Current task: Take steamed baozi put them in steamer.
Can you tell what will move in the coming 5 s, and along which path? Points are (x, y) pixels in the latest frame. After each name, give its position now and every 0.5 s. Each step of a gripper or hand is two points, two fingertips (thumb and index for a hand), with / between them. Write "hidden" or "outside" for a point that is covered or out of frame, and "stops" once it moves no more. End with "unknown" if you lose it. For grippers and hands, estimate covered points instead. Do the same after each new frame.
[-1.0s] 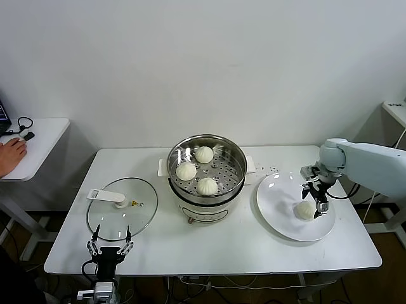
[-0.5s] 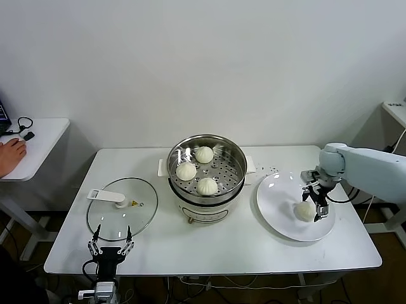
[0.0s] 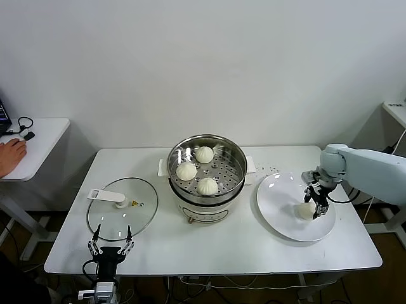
white baozi: (307, 211) (310, 208) (311, 192) (308, 162) (277, 159) (247, 156) (230, 164) (225, 168) stops
human hand: (2, 143)/(18, 139) (1, 145)/(17, 139) (1, 146)/(16, 139) (1, 146)/(15, 139) stops
robot's left gripper: (101, 224)/(129, 225) (100, 223)/(129, 224) (104, 220)/(132, 222) (110, 216)/(138, 218) (107, 215)/(136, 217) (105, 216)/(133, 218) stops
robot's right gripper: (306, 203)/(314, 218) (309, 200)/(316, 213) (309, 185)/(317, 198) (305, 155)/(315, 168) (274, 139)/(282, 154) (245, 142)/(250, 156) (226, 157)/(231, 170) (223, 158)/(228, 175) (226, 149)/(232, 169) (231, 129)/(232, 151) (239, 106)/(229, 129)

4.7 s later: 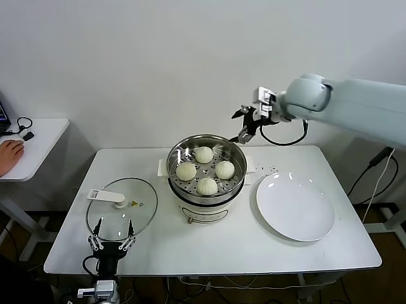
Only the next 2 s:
robot's right gripper: (233, 119)/(230, 142) (251, 102)/(236, 123) (268, 96)/(245, 114) (294, 128)/(269, 137) (305, 182)/(280, 185)

